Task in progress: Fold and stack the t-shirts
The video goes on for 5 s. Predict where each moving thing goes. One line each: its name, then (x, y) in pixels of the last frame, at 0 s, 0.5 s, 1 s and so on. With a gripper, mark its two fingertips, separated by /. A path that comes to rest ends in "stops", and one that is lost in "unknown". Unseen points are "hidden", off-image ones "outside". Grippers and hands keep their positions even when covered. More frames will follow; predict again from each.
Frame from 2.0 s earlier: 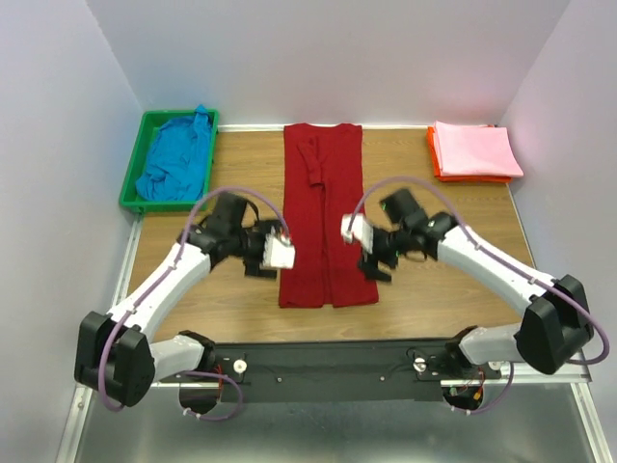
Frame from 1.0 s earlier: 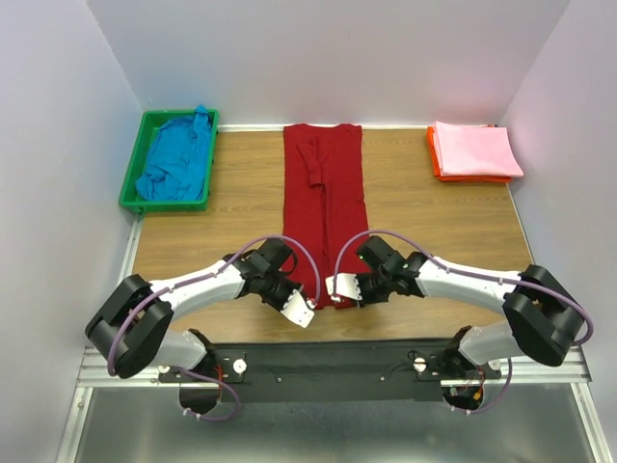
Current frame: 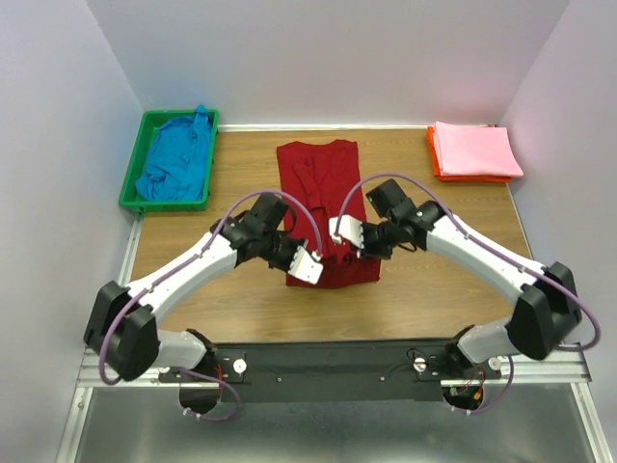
dark red t-shirt: (326, 215) (327, 206) (328, 203) stops
robot's left gripper: (306, 263)/(306, 263) (302, 213)/(302, 213) (301, 211)/(301, 211) (299, 206)/(299, 208) (273, 193)/(273, 208) (303, 245)/(301, 260) (301, 254)/(300, 268) (301, 257)/(299, 267) (295, 259)/(293, 273) (293, 262)/(290, 274) (294, 258)/(294, 258)
robot's right gripper: (362, 255)/(362, 255) (358, 211)/(358, 211) (354, 203)/(354, 203) (352, 204)/(352, 200) (366, 202)/(368, 184) (364, 246)/(364, 231) (364, 258)/(363, 242) (375, 261)/(375, 249) (374, 259)/(374, 246) (365, 269)/(363, 256) (363, 255)/(363, 255)

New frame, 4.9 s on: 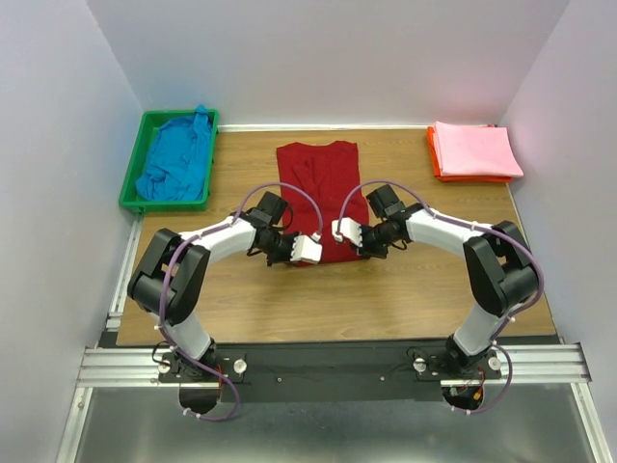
dark red t-shirt: (325, 204) (322, 192) (325, 228) (327, 242) (325, 256) (321, 279) (321, 281) (321, 282) (321, 278) (323, 270) (323, 268)
robot's left gripper: (294, 264)/(294, 264) (291, 229)/(291, 229) (284, 267)/(284, 267) (286, 222)/(286, 222) (289, 242)/(289, 242) (290, 256)/(288, 269) (320, 247)/(316, 263) (322, 263)/(321, 267) (325, 249)/(325, 249) (330, 237)/(330, 237) (327, 231)/(326, 236)
robot's right gripper: (362, 256)/(362, 256) (360, 222)/(360, 222) (367, 262)/(367, 262) (369, 222)/(369, 222) (363, 232)/(363, 232) (355, 261)/(359, 250) (337, 241)/(341, 239) (332, 246)/(335, 244) stops

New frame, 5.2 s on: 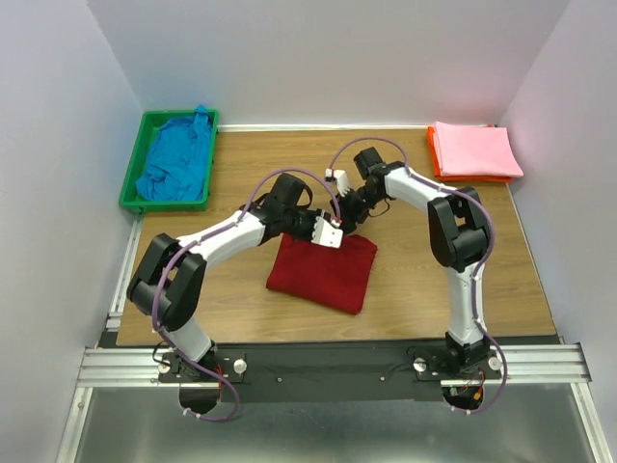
dark red t-shirt: (323, 267) (323, 267) (323, 267) (322, 265) (319, 253) (318, 252) (319, 250) (325, 244) (331, 234) (336, 225) (337, 225)
robot's left gripper: (323, 224)/(321, 236) (294, 198)/(296, 210) (299, 222)/(301, 232) (295, 219)/(295, 219) (293, 217)/(293, 217) (295, 214)/(295, 214) (295, 213)/(295, 213) (295, 211)/(295, 211) (292, 206)/(292, 206) (287, 184)/(303, 199) (329, 242)/(340, 245)
robot's right gripper: (336, 236)/(342, 229) (339, 216)/(348, 206) (348, 245)/(356, 236) (354, 246)/(359, 239) (363, 230)/(370, 222) (361, 231)/(367, 224) (367, 240)/(367, 240) (371, 227)/(371, 227) (373, 200)/(373, 200) (357, 192)/(377, 179) (342, 241)/(355, 249)

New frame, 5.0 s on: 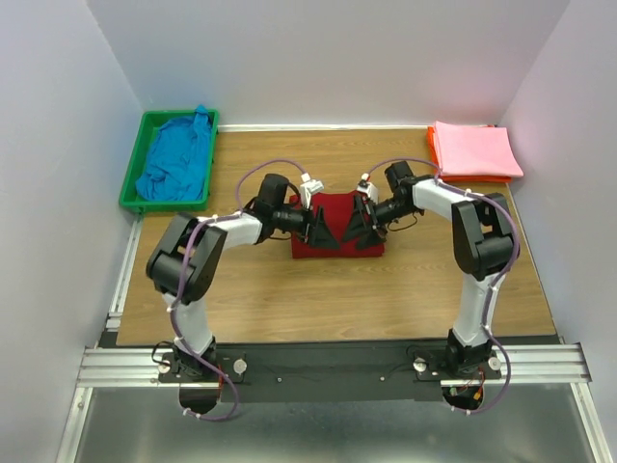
dark red t-shirt: (337, 225) (337, 226) (337, 227) (339, 225) (338, 223) (338, 222) (339, 221) (339, 220) (339, 218) (340, 217) (347, 212)
robot's left gripper: (330, 240)/(341, 244) (307, 249)/(317, 247) (324, 191)/(334, 198) (311, 205)/(318, 201) (306, 171)/(321, 189) (359, 245)/(357, 265) (369, 252)/(368, 258) (375, 234)/(375, 234) (376, 231)/(376, 231) (376, 226)/(376, 226) (367, 218)/(369, 233)
robot's right gripper: (343, 240)/(355, 248) (356, 239)/(363, 253) (352, 185)/(360, 192) (359, 190)/(365, 202) (378, 174)/(392, 180) (395, 219)/(415, 233) (395, 226)/(411, 245) (386, 224)/(394, 246) (374, 215)/(380, 234) (363, 200)/(367, 215) (368, 201)/(368, 201)

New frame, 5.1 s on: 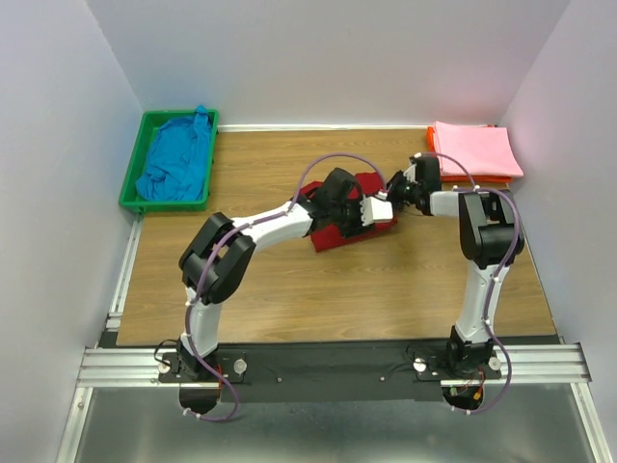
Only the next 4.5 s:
dark red t-shirt: (349, 211) (393, 173) (422, 153) (439, 134) (442, 130) (448, 133) (458, 144) (467, 147) (471, 150) (471, 150)
robot's left gripper: (364, 218)/(366, 234) (347, 227)/(355, 253) (342, 233)/(350, 260) (339, 233)/(348, 260) (339, 231)/(348, 258) (338, 232)/(347, 259) (338, 232)/(347, 258) (336, 233)/(345, 259) (310, 199)/(326, 222) (262, 159)/(287, 176)
robot's right gripper: (370, 198)/(371, 198) (407, 150)/(407, 150) (436, 124)/(436, 124) (446, 107)/(446, 107) (448, 104)/(449, 104) (461, 102)/(461, 102) (485, 112)/(485, 112) (493, 129)/(507, 126) (503, 123)/(539, 118) (458, 132)/(492, 126)

